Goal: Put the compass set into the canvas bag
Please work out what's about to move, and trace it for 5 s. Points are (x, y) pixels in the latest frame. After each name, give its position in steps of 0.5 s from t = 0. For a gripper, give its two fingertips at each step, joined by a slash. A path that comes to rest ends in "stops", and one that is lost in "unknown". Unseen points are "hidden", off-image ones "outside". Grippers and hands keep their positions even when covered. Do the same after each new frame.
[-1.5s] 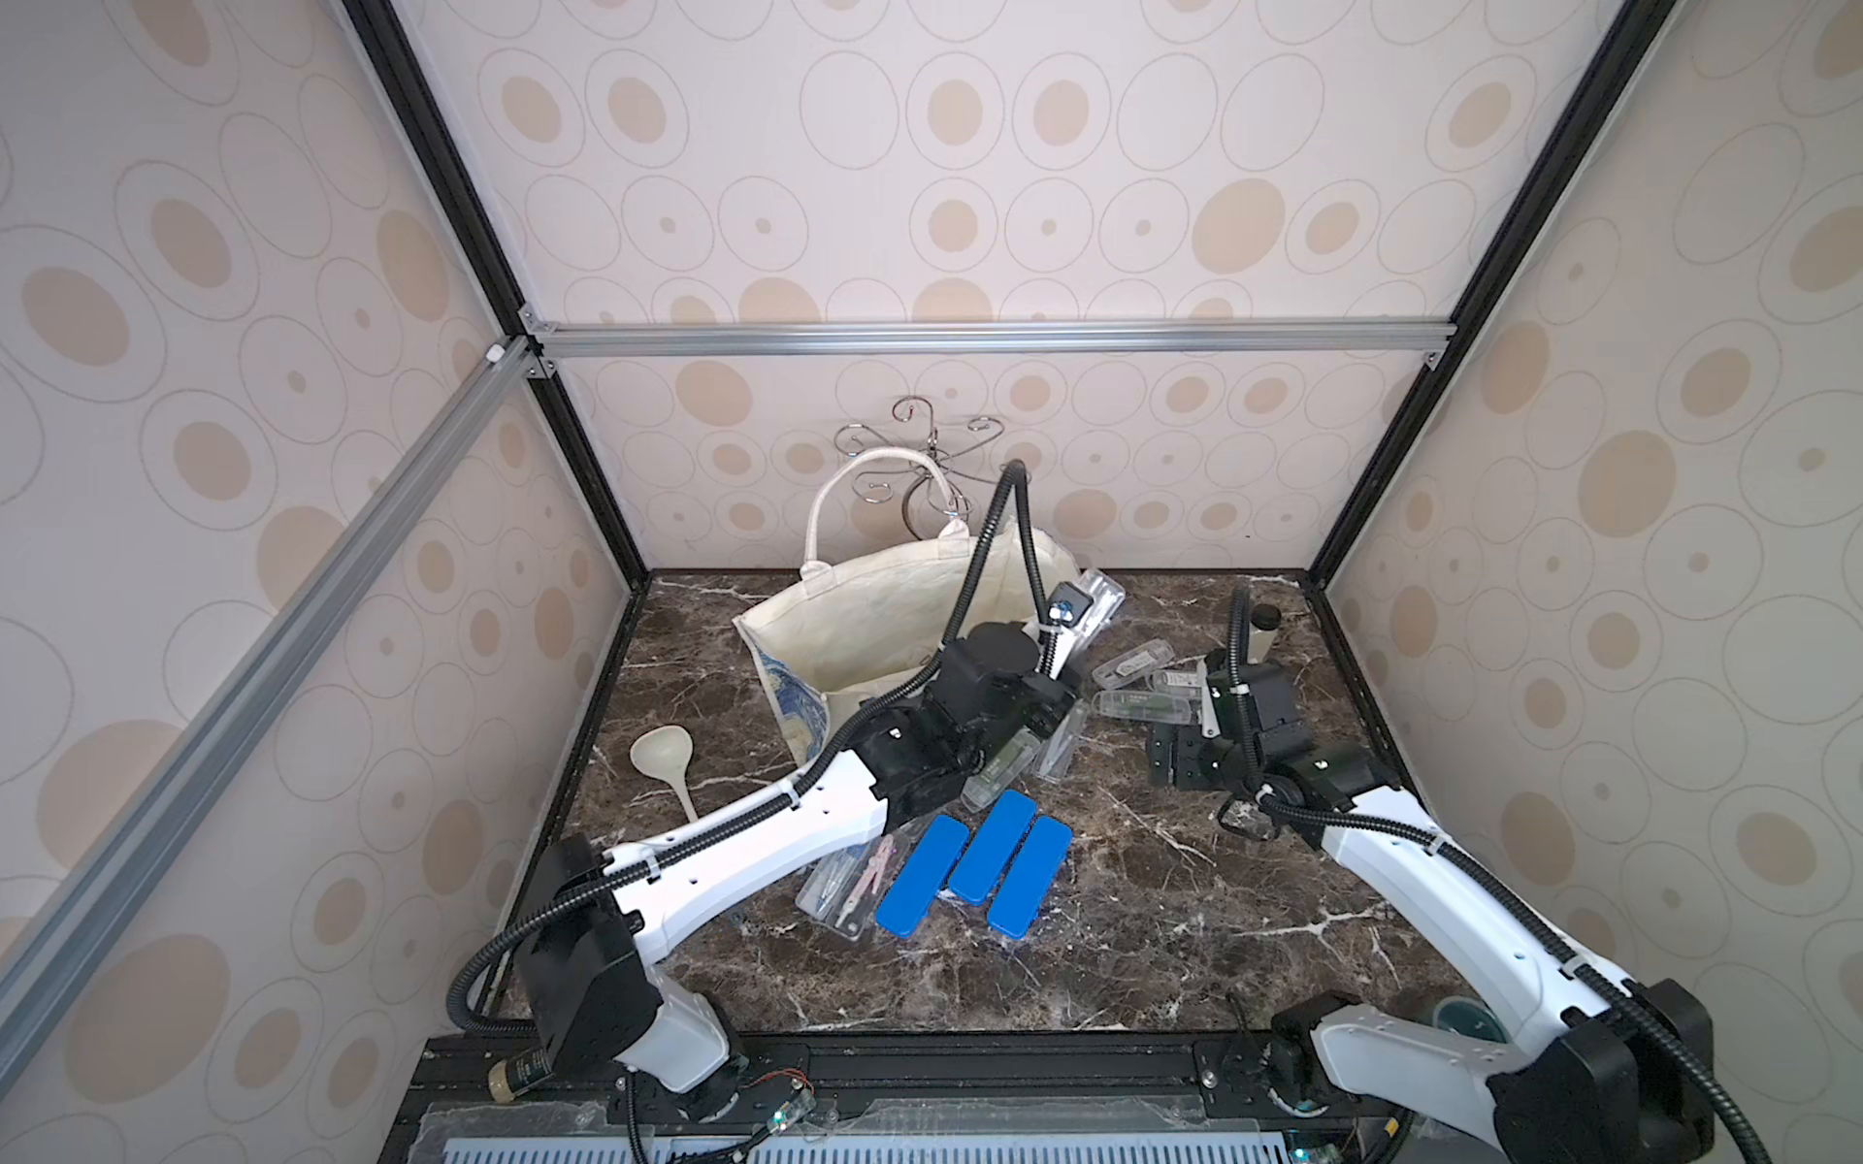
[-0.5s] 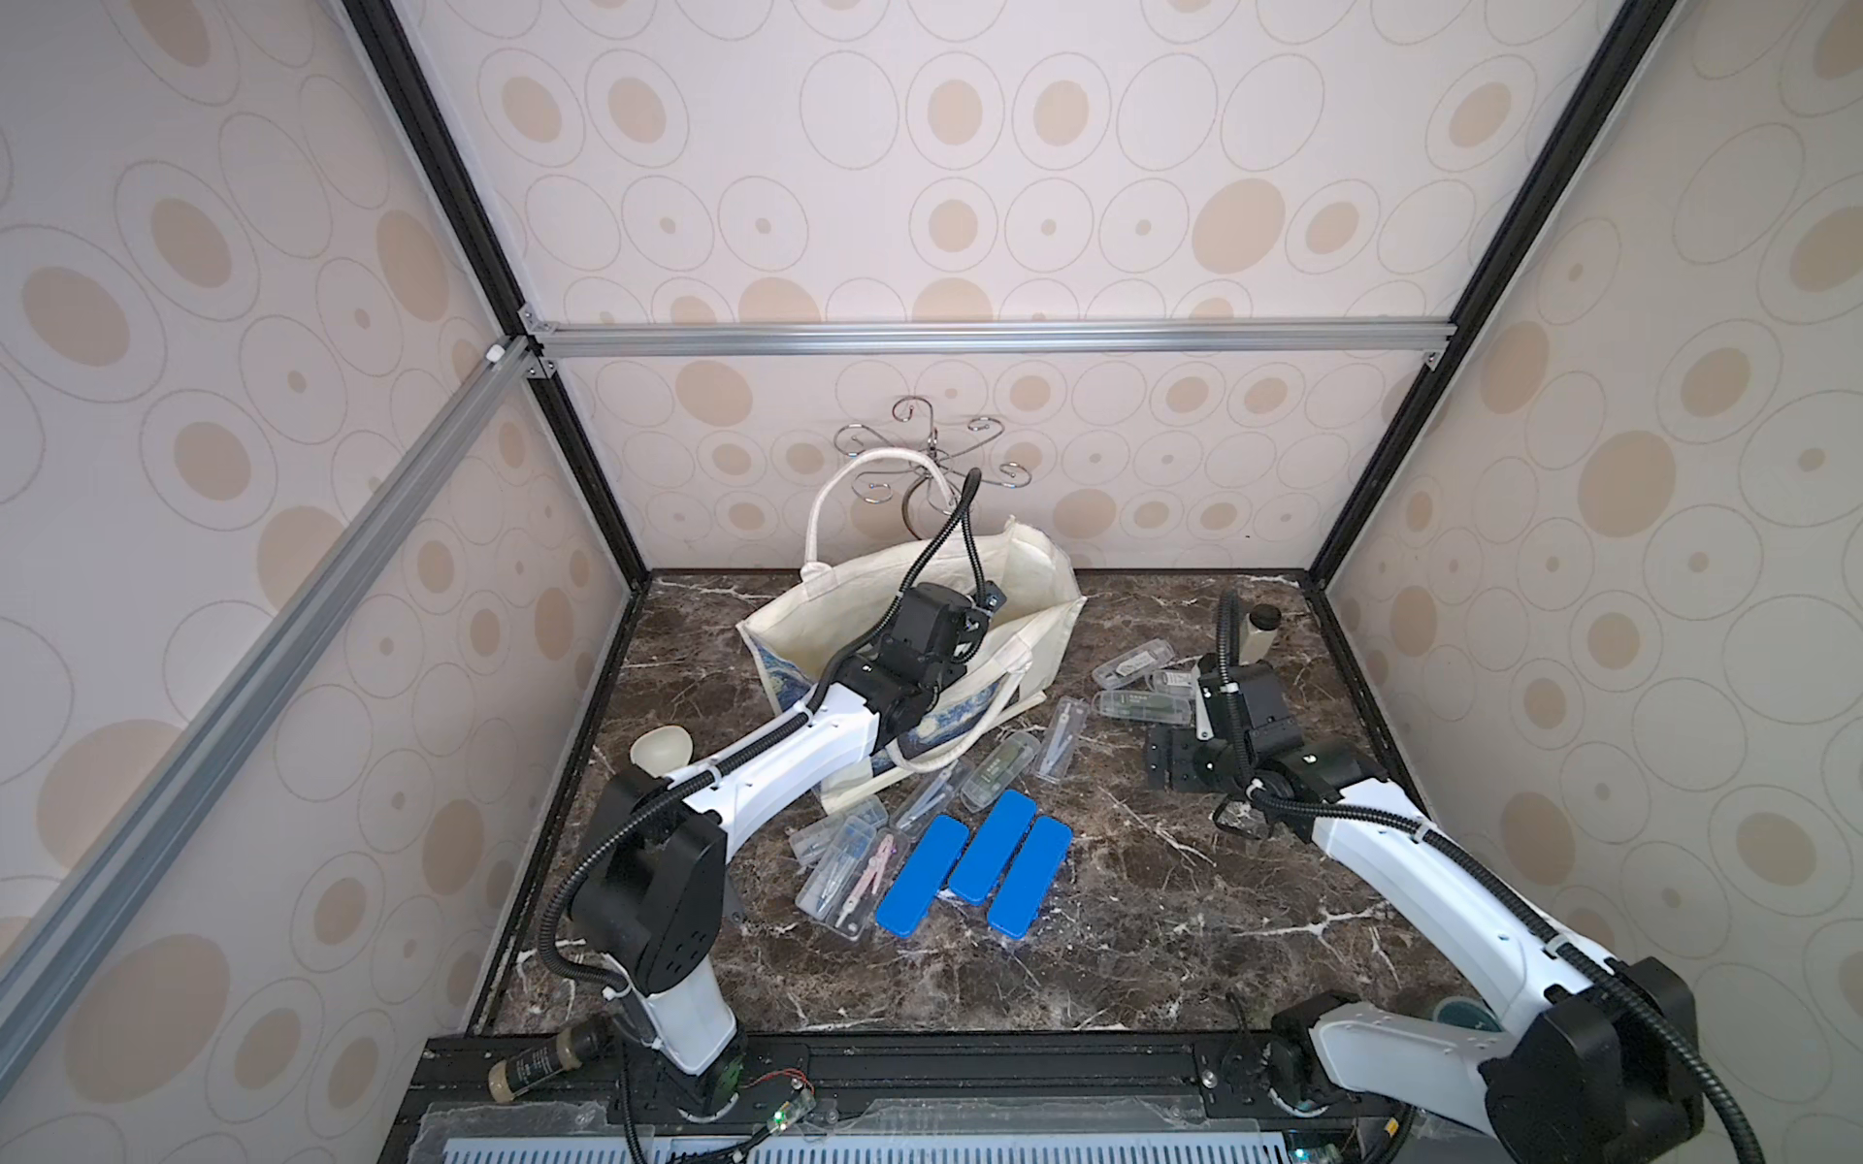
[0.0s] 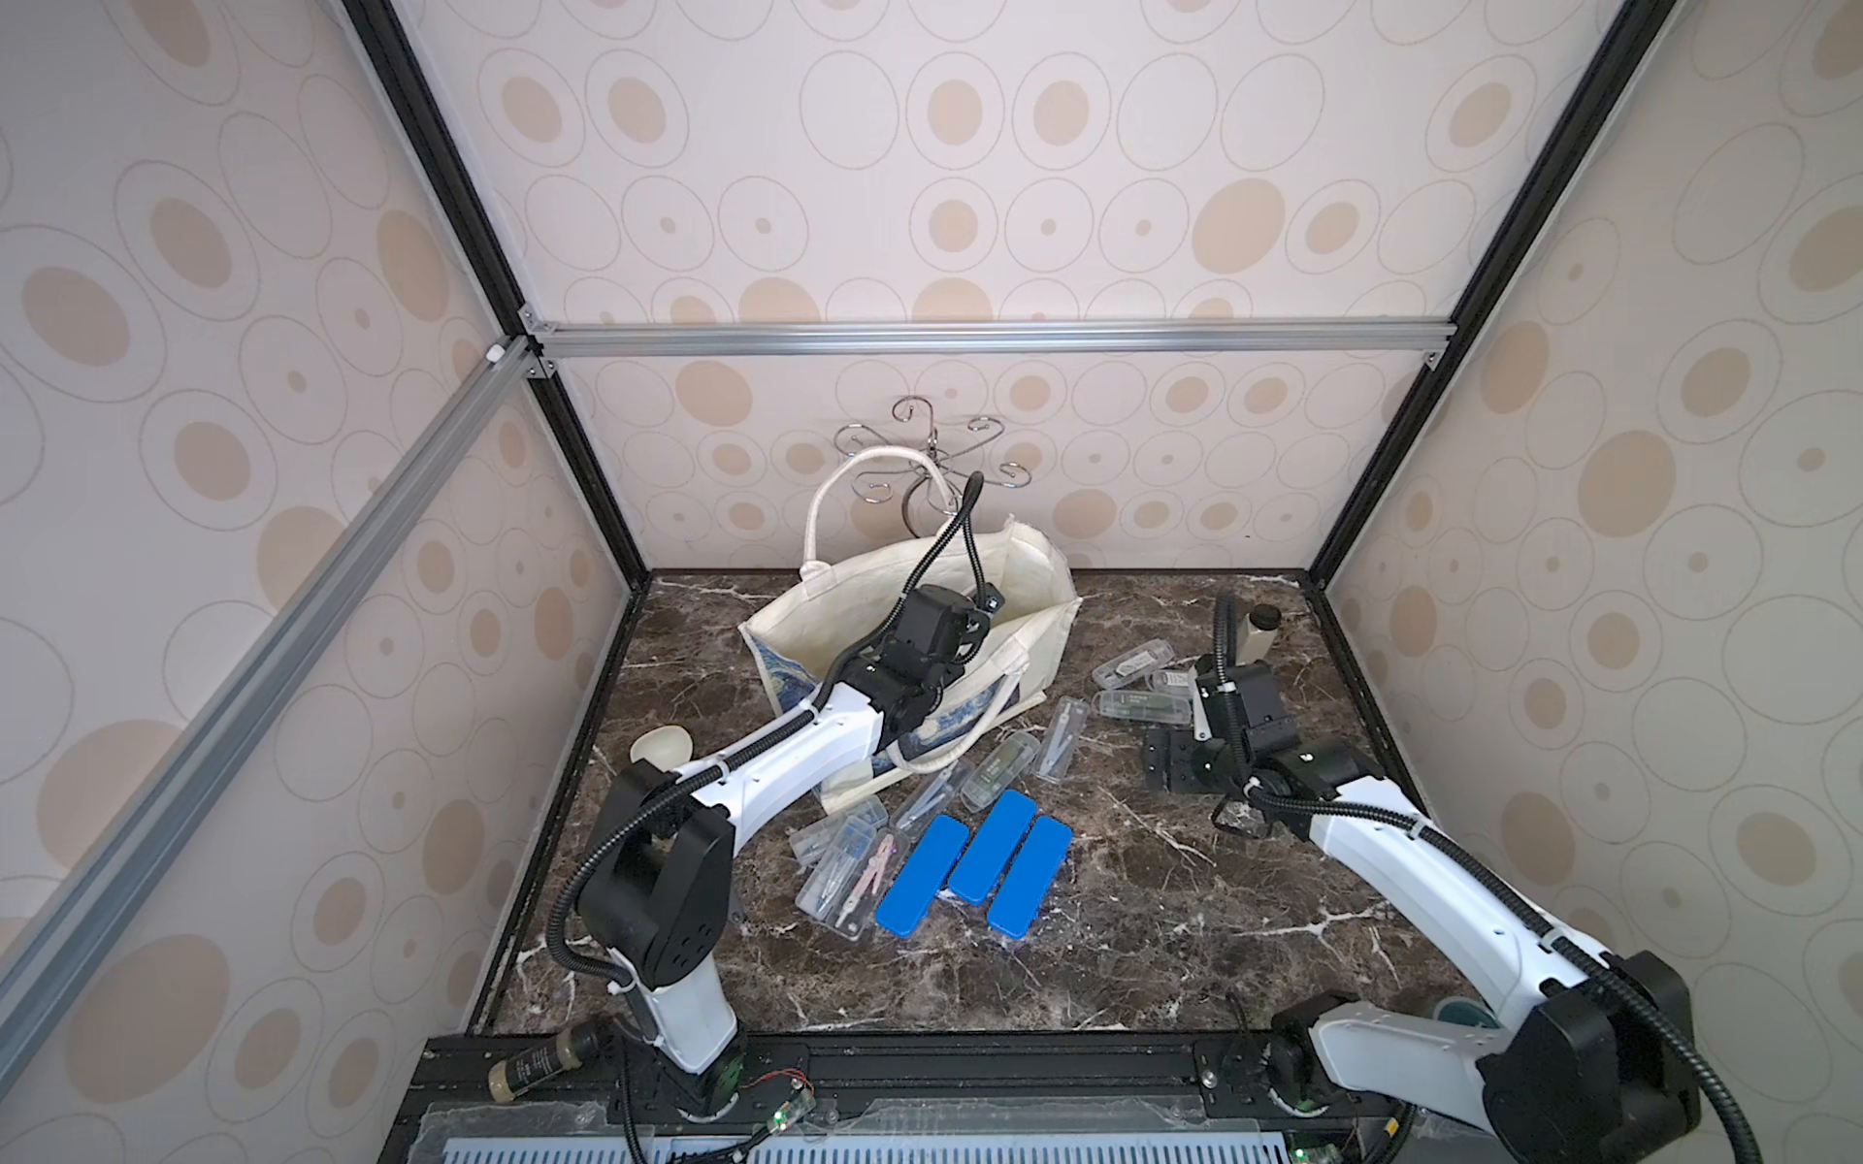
blue compass case: (1028, 876) (1028, 876) (1028, 876) (1028, 876) (1030, 877) (1036, 881) (1039, 879) (1051, 870) (1045, 867) (1086, 821) (1106, 672)
robot's left gripper: (907, 616)/(932, 643) (907, 605)/(937, 633) (929, 565)/(993, 613) (1016, 771)/(1066, 824) (1014, 852)/(1067, 892) (1017, 876)/(1066, 909) (1026, 866)/(1061, 889) (1041, 864)/(1072, 886) (1036, 859)/(1065, 883) (1070, 806)/(1100, 833) (1087, 672)/(1121, 701)

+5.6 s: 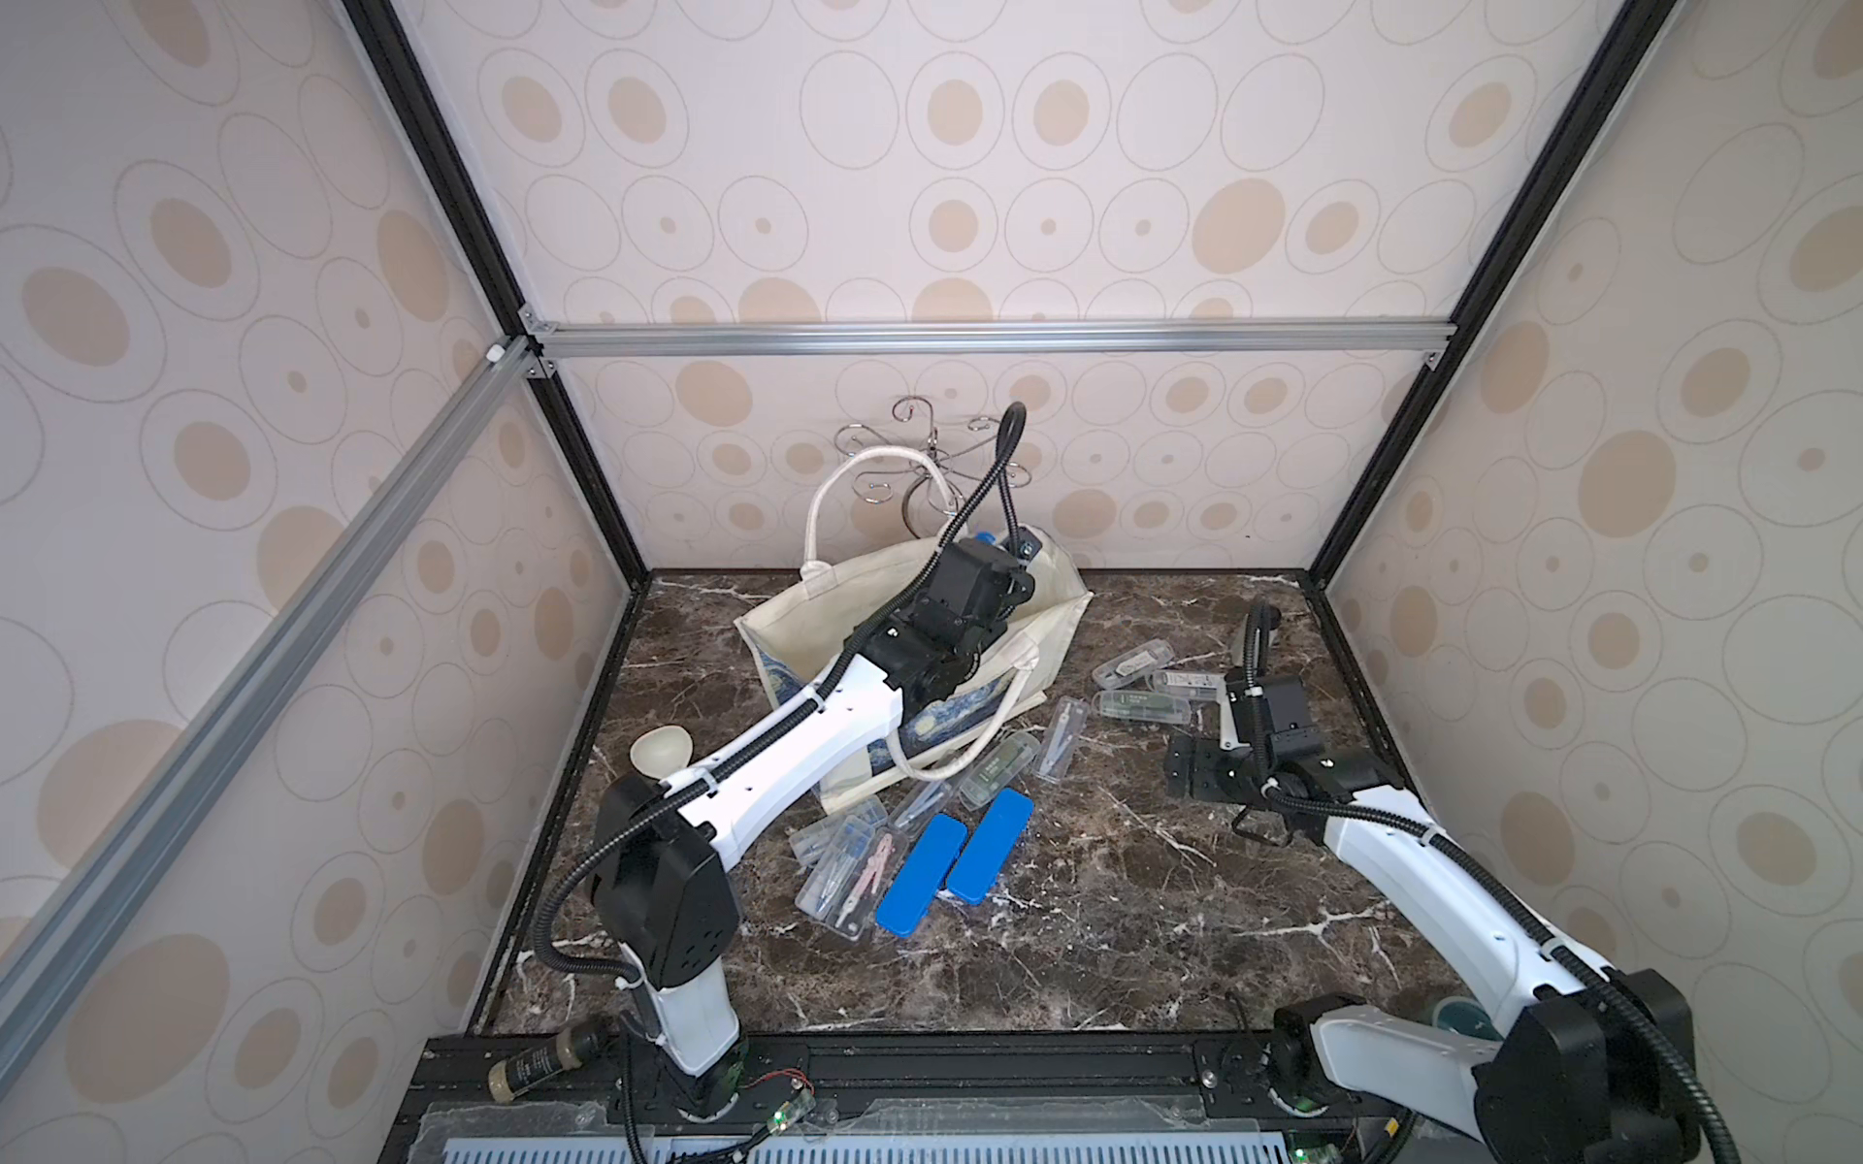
blue compass case: (990, 567) hidden hidden hidden (931, 663) stops
clear compass case: (1147, 704) (1147, 704) (1147, 704) (1147, 704) (1147, 704) (1147, 704) (1147, 704) (1140, 710) (1130, 716) (1131, 700) (1150, 646)
robot's left gripper: (946, 577)/(976, 602) (934, 615)/(960, 644) (934, 590)/(973, 629) (982, 566)/(1044, 610) (1046, 738)/(1107, 789) (1003, 758)/(1069, 798) (980, 756)/(1048, 793) (961, 756)/(1031, 791) (948, 759)/(1018, 794) (933, 753)/(1006, 785) (911, 754)/(986, 783)
robot's right gripper: (1168, 763)/(1241, 771) (1167, 764)/(1240, 772) (1165, 762)/(1238, 770) (1148, 734)/(1217, 730) (1125, 727)/(1175, 693) (1135, 735)/(1172, 701) (1135, 725)/(1166, 696) (1136, 740)/(1160, 717) (1131, 747)/(1151, 726) (1137, 746)/(1154, 730) (1152, 684)/(1176, 671)

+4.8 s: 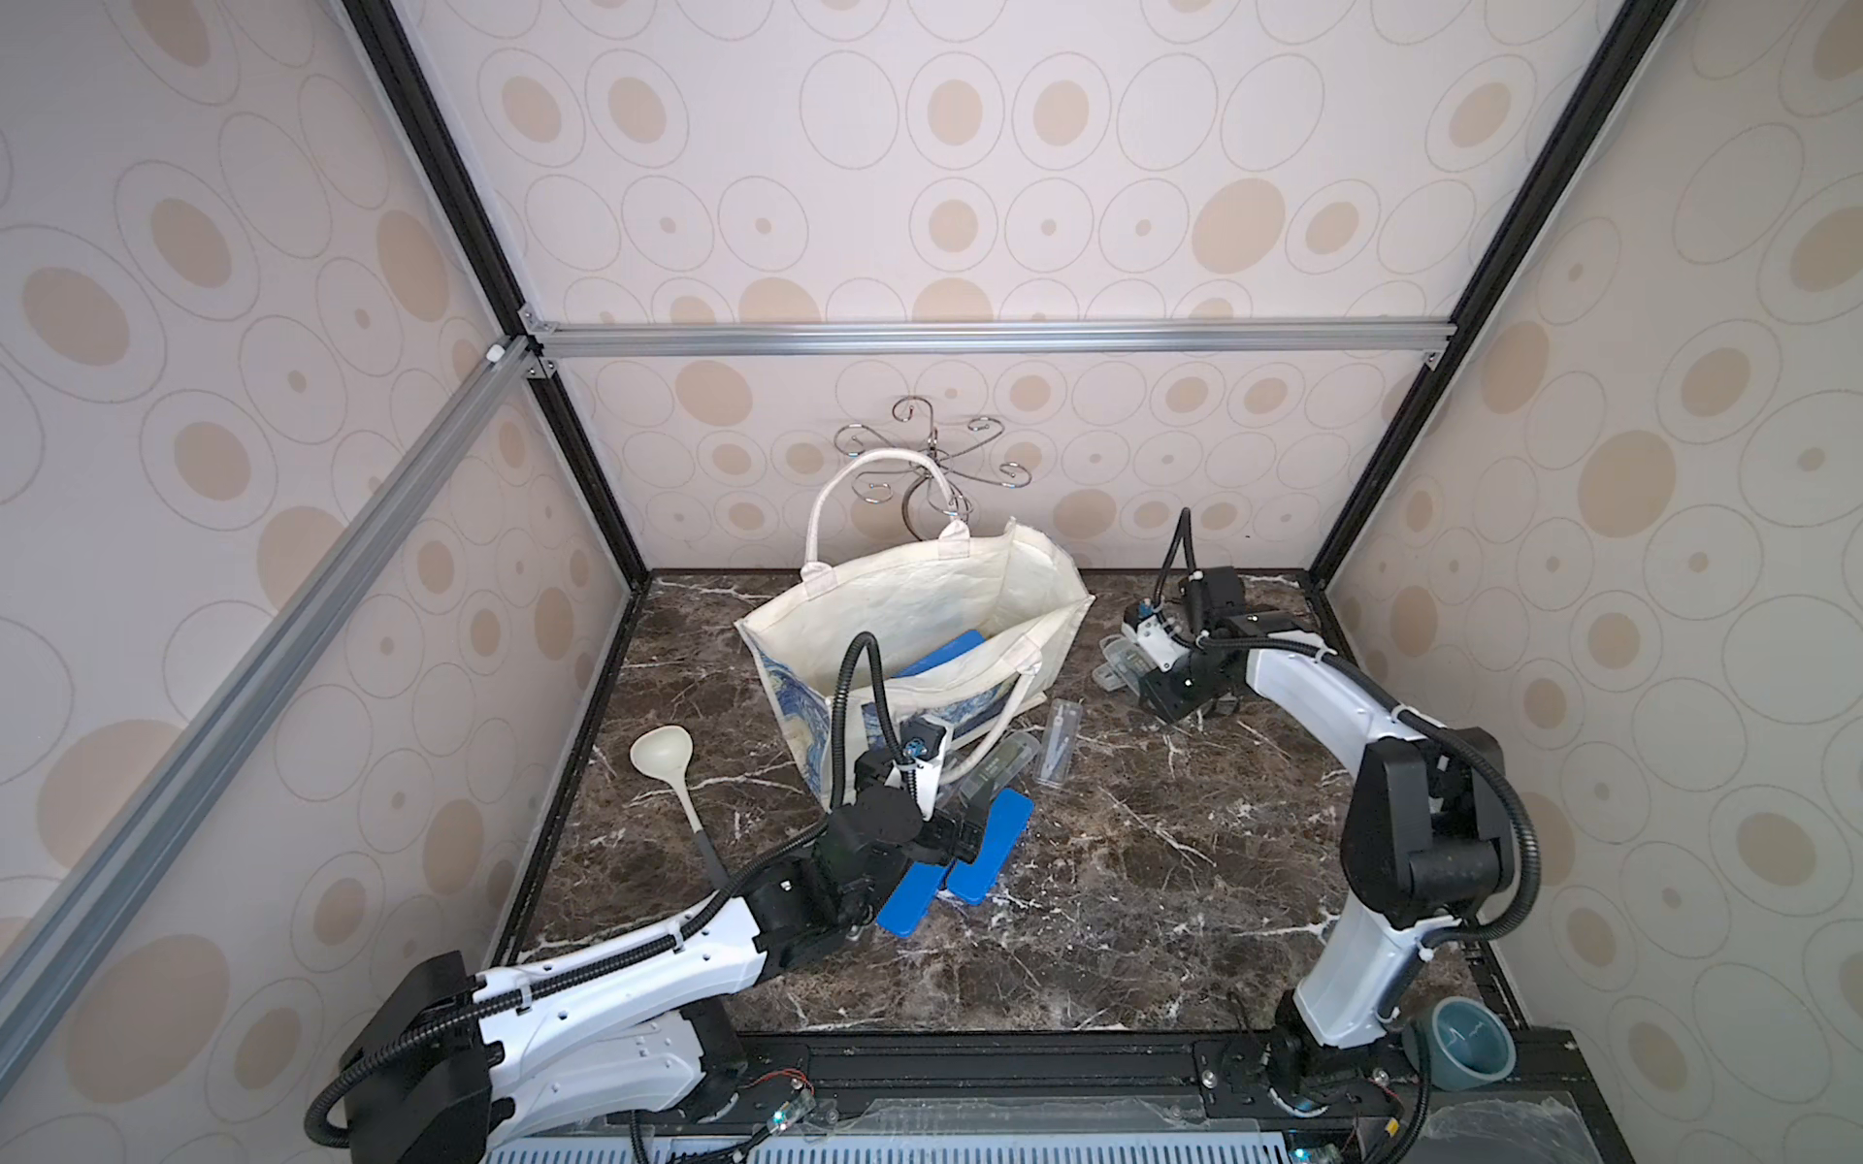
clear compass case: (1138, 675) (1167, 602) (1062, 614) (956, 626) (936, 627) hidden hidden hidden hidden hidden hidden
robot's left gripper: (918, 753)/(992, 783) (910, 753)/(985, 781) (910, 753)/(985, 782) (899, 754)/(975, 778) (895, 755)/(972, 777) (894, 755)/(971, 776) (893, 755)/(969, 776) (903, 753)/(978, 777) (956, 761)/(1023, 800) stops
robot's right gripper: (1144, 705)/(1165, 690) (1162, 640)/(1188, 626) (1048, 612)/(1069, 587) (952, 660)/(964, 635) (953, 653)/(967, 626) (956, 666)/(970, 637) (952, 667)/(970, 633) (980, 602)/(1009, 559) (1136, 594)/(1180, 567) (1143, 677)/(1179, 651) (1147, 667)/(1183, 642)

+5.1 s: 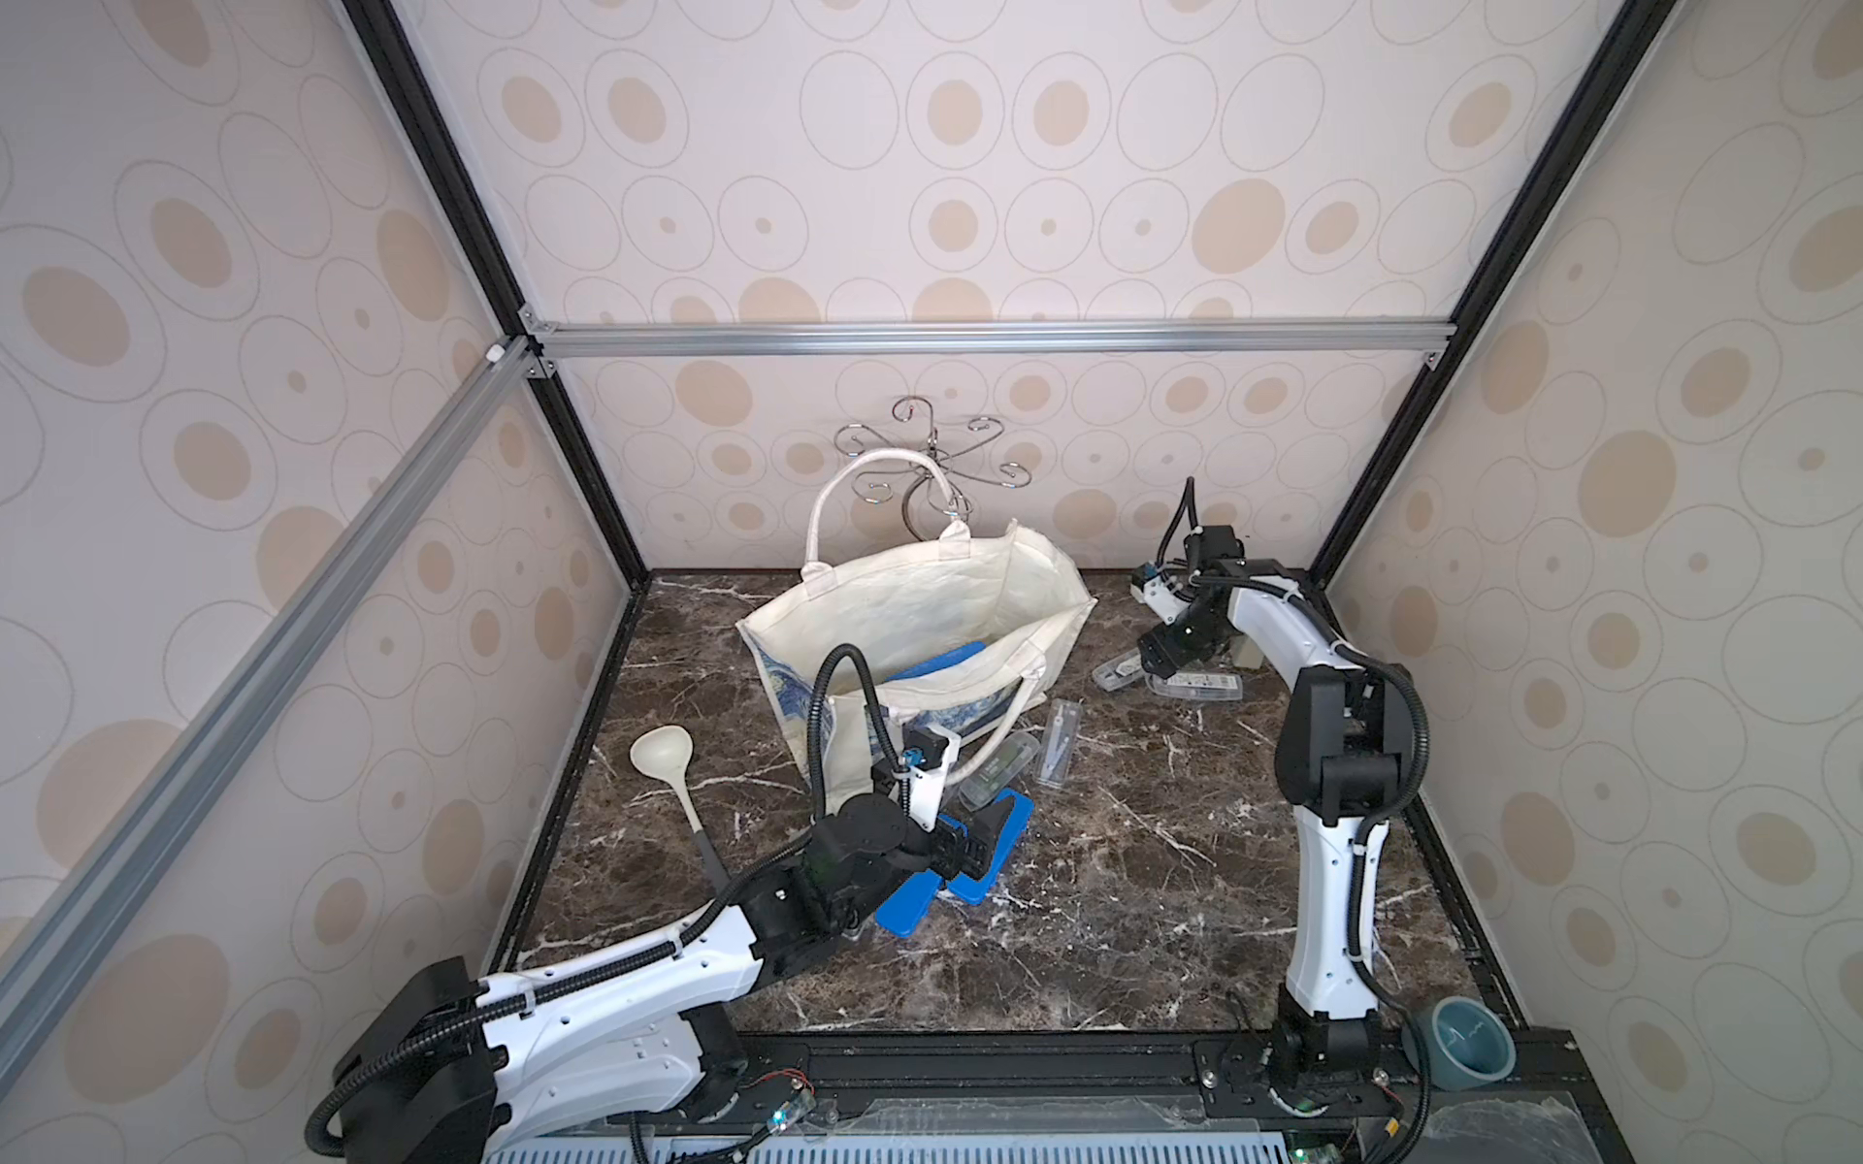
clear compass case: (1196, 687) (1196, 687) (1196, 687) (1197, 696) (1200, 714) (1202, 725) (1204, 728) (1192, 733) (1180, 738) stops
robot's right gripper: (1146, 666)/(1182, 644) (1159, 685)/(1196, 669) (1157, 694)/(1193, 679) (1154, 686)/(1190, 670) (1154, 713)/(1193, 697) (1161, 689)/(1213, 678) (1160, 710)/(1210, 703) (1155, 742)/(1203, 739) (1148, 763)/(1197, 754) stops

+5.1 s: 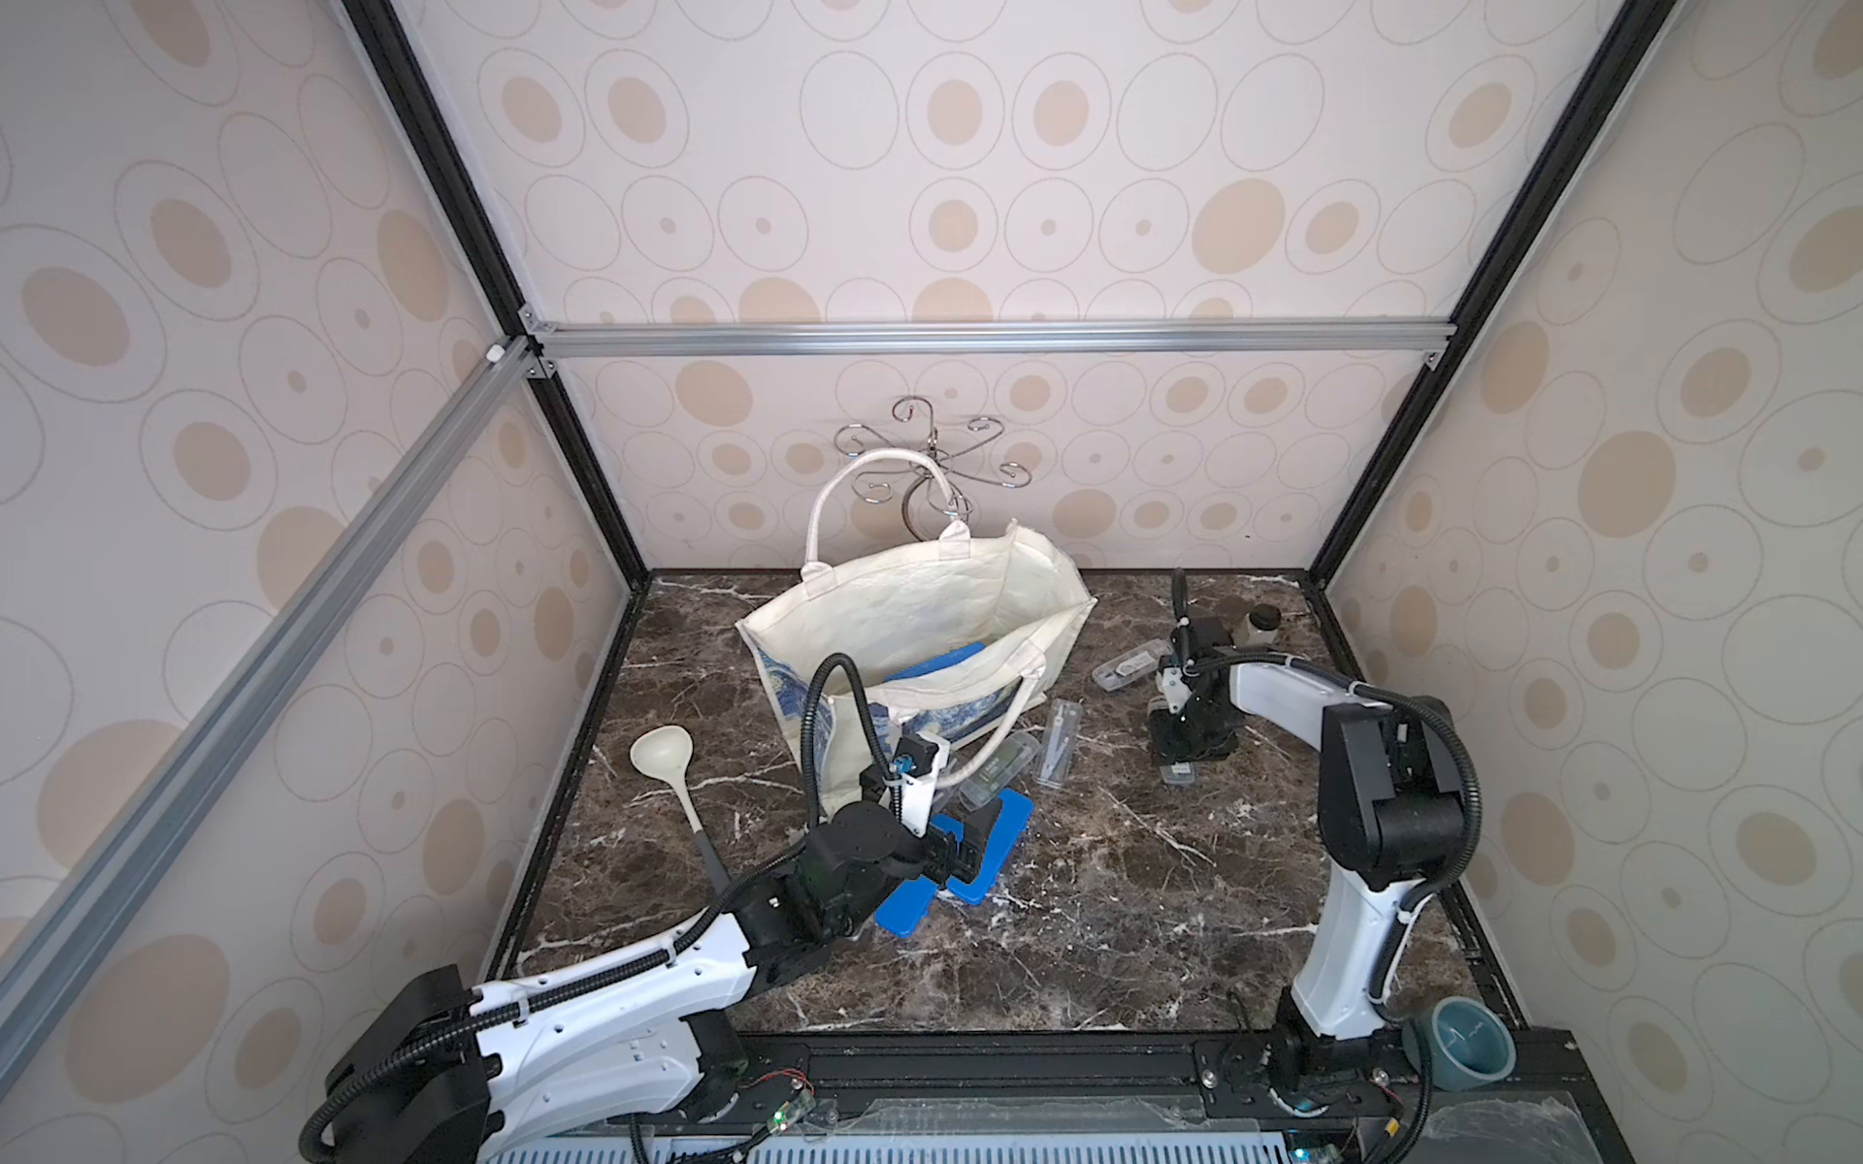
clear compass case: (1176, 736) (1109, 672) (1043, 608) hidden hidden hidden hidden hidden hidden hidden hidden
robot's left gripper: (929, 767)/(998, 801) (920, 767)/(990, 800) (893, 754)/(964, 784) (872, 755)/(944, 781) (875, 761)/(947, 787) (880, 757)/(952, 782) (897, 761)/(969, 787) (930, 777)/(998, 810) (970, 830)/(1035, 871) (995, 840)/(1057, 874) (984, 830)/(1040, 853)
robot's right gripper: (1155, 760)/(1184, 757) (1144, 717)/(1173, 711) (1072, 638)/(1101, 620) (936, 653)/(952, 624) (933, 682)/(949, 651) (929, 680)/(947, 649) (952, 625)/(987, 583) (1095, 606)/(1151, 589) (1154, 673)/(1230, 671) (1156, 717)/(1228, 717) (1149, 724)/(1219, 725)

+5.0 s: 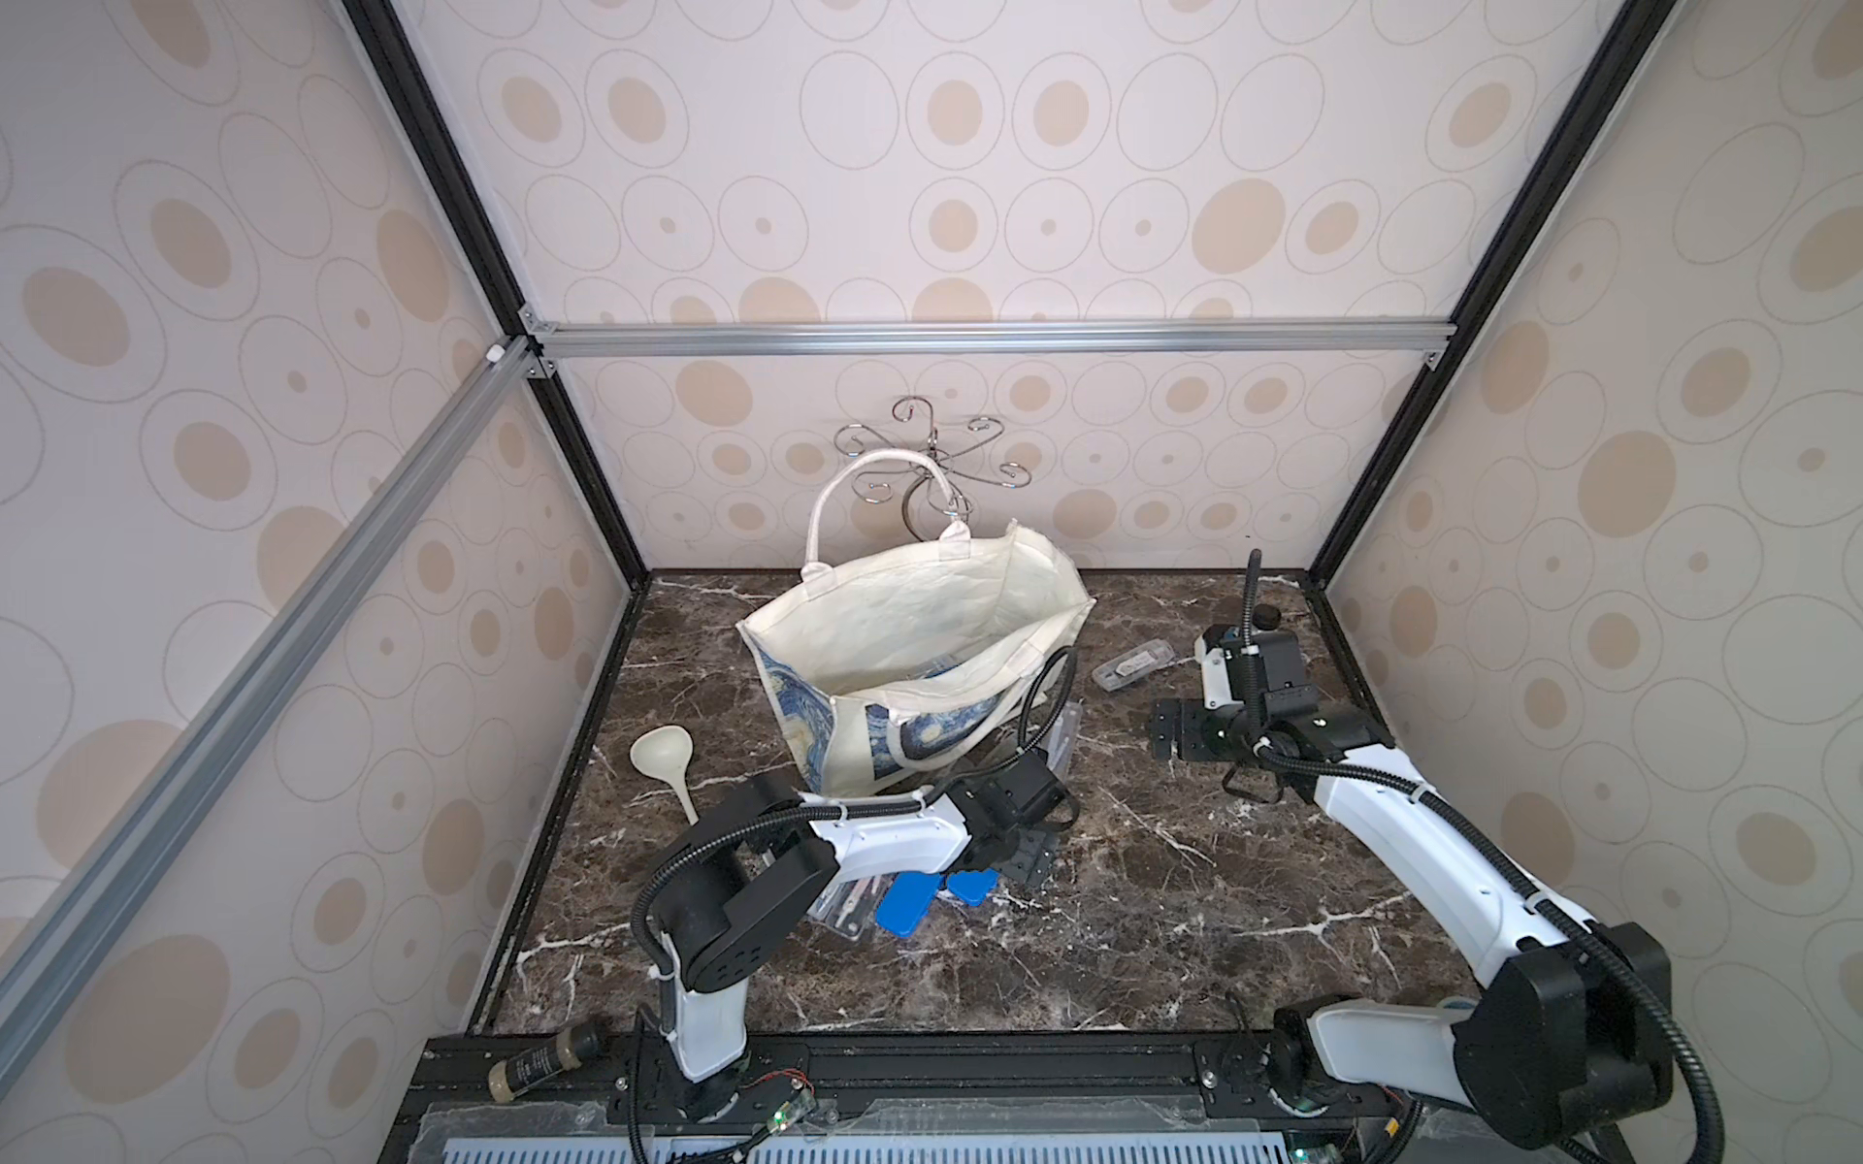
blue compass case: (990, 847) (996, 853) (1011, 858) (1036, 848) (1064, 790) (1060, 683) (1039, 587) (961, 570) hidden hidden (929, 666)
robot's left gripper: (984, 830)/(1040, 853) (989, 842)/(1031, 859) (1004, 846)/(1039, 863) (1028, 831)/(1061, 851) (1073, 797)/(1105, 822) (1107, 685)/(1143, 713) (994, 575)/(1036, 597) (927, 605)/(964, 626) (913, 628)/(953, 656) (921, 608)/(976, 642) (938, 591)/(1009, 632)

